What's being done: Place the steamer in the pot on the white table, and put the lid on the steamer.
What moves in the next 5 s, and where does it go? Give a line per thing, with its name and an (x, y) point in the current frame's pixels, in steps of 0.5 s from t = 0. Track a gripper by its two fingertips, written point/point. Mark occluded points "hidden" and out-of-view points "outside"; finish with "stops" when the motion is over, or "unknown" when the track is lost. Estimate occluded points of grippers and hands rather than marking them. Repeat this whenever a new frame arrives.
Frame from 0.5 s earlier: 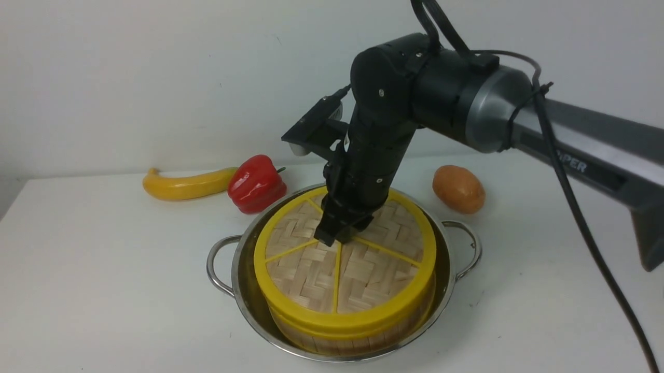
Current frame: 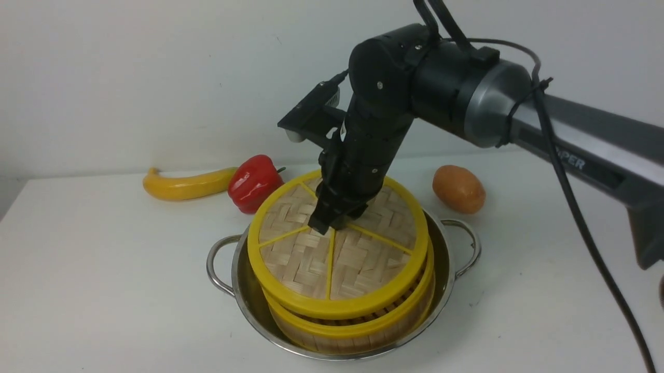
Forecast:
yellow-rimmed woven bamboo lid: (338, 245) (342, 248) (345, 252) (349, 256) (348, 256) stops
robot's right gripper: (332, 220)/(338, 212) (329, 186)/(337, 178) (348, 218)/(355, 210) (345, 232)/(351, 224) (343, 230)/(349, 222) (337, 236)/(343, 228) (335, 234)/(341, 225) (335, 233)/(341, 224) (324, 233)/(336, 218) (337, 217)/(348, 201) (356, 217)/(367, 200)

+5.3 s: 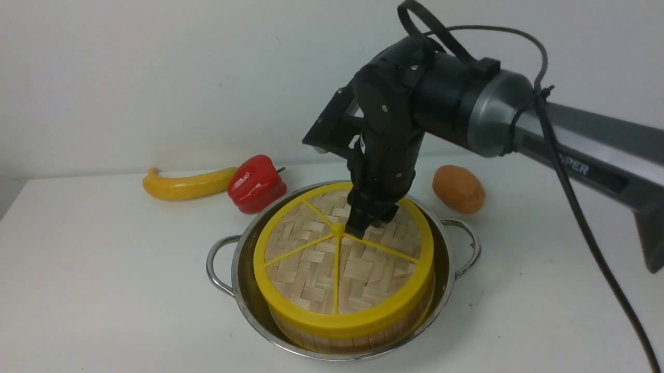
robot's right gripper: (371, 221)/(382, 204) (381, 203)/(392, 185) (366, 9)/(367, 8) outside outside outside outside outside outside outside outside

